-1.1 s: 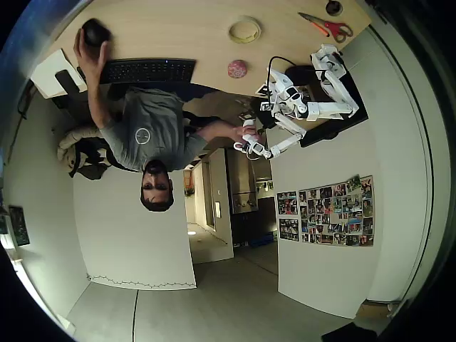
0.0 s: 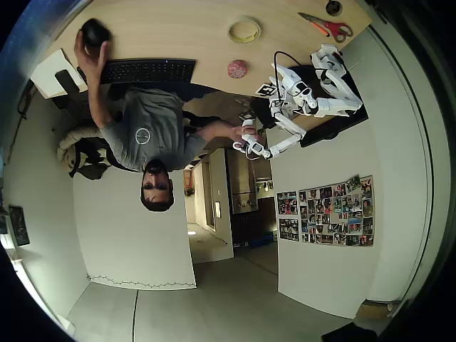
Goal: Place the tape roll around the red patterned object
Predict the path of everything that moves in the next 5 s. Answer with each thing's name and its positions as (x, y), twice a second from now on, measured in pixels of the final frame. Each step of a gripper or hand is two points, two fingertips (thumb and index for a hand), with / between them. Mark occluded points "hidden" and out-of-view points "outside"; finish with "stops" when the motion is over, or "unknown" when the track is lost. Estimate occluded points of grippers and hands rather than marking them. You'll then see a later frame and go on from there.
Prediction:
cream masking tape roll: (244, 29) (244, 29) (244, 29) (244, 29) (244, 29) (245, 29) (246, 29) (245, 49) (242, 75) (238, 80) (240, 72)
white robot gripper: (271, 64)/(269, 77) (268, 54)/(262, 68) (266, 43)/(256, 59) (268, 33)/(256, 48) (270, 22)/(255, 36) (268, 19)/(255, 32) (264, 19)/(257, 27) (258, 38)/(253, 45) (251, 63)/(249, 68) (241, 69)/(239, 76) (252, 74)/(250, 86)
hand on the left: (106, 42)/(81, 31) (131, 73)/(126, 71) (151, 97)/(161, 104) (153, 97)/(164, 102) (156, 96)/(166, 101) (155, 96)/(165, 100) (153, 96)/(163, 100) (153, 95)/(163, 99) (153, 94)/(163, 98) stops
hand on the right: (244, 143)/(254, 134) (235, 141)/(245, 134) (227, 139)/(236, 133) (222, 135)/(231, 130) (216, 131)/(226, 127) (215, 128)/(224, 123) (215, 124)/(224, 118) (219, 135)/(230, 131) (224, 150)/(236, 149) (220, 145)/(231, 143) (231, 149)/(242, 145)

